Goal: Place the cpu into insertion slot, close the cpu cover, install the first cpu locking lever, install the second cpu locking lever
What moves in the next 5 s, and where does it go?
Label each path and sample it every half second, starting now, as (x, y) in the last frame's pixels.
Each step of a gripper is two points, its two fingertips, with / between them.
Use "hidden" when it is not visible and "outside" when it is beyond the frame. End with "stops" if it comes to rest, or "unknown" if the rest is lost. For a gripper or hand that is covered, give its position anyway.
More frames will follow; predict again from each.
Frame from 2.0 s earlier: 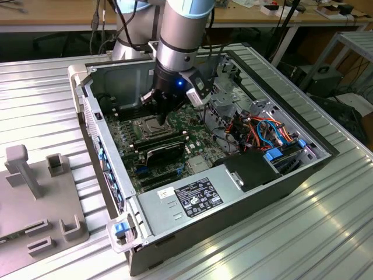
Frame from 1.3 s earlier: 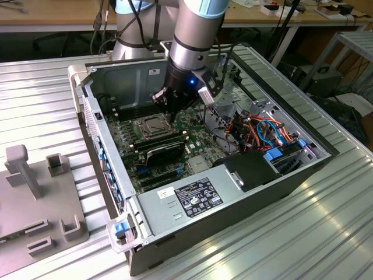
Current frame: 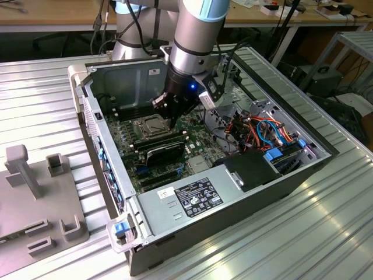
metal cpu locking lever: (167, 122) (164, 124) (161, 126) (159, 129) (158, 131) (157, 133) stops
gripper: (170, 126)/(169, 126) (164, 128)/(164, 128) (160, 130)/(160, 130) (156, 131)/(156, 131) (152, 133)/(152, 133) (149, 134)/(148, 134) (147, 135)/(147, 135) stops

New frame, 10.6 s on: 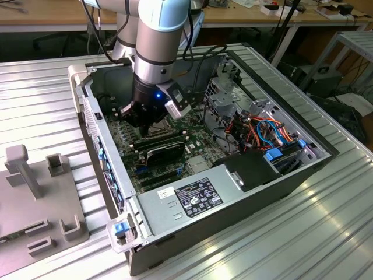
gripper: (144, 133)/(144, 133) (145, 128)/(145, 128) (147, 127)/(147, 127) (148, 127)/(147, 127) (148, 127)/(147, 127) (149, 127)/(149, 127) (159, 124)/(159, 124) (166, 122)/(166, 122) (170, 123)/(170, 123) (170, 127)/(170, 127) (166, 129)/(166, 129)

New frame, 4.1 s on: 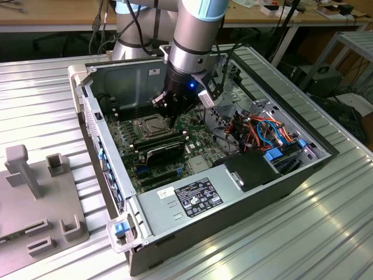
gripper: (171, 124)/(170, 124) (169, 127)/(169, 127) (165, 129)/(165, 129) (163, 130)/(163, 130) (166, 129)/(166, 129) (169, 129)/(169, 129) (168, 130)/(168, 130) (163, 132)/(163, 132) (157, 134)/(157, 134) (156, 134)/(156, 134) (153, 134)/(153, 134)

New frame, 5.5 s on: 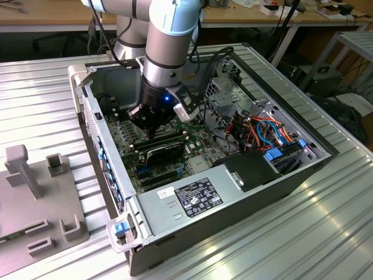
gripper: (151, 135)/(151, 135) (149, 135)/(149, 135) (148, 135)/(147, 135) (145, 136)/(145, 136) (144, 136)/(144, 136) (144, 136)/(144, 136) (144, 136)/(144, 136) (144, 135)/(143, 135) (143, 133)/(143, 133) (144, 128)/(144, 128) (144, 124)/(144, 124)

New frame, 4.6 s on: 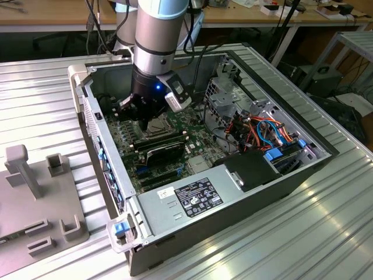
gripper: (144, 127)/(144, 127) (144, 123)/(144, 123) (149, 122)/(149, 122) (158, 120)/(158, 120) (166, 118)/(166, 118) (169, 122)/(169, 122) (169, 125)/(169, 125) (170, 127)/(169, 127) (169, 129)/(168, 129) (165, 130)/(165, 130) (160, 132)/(160, 132)

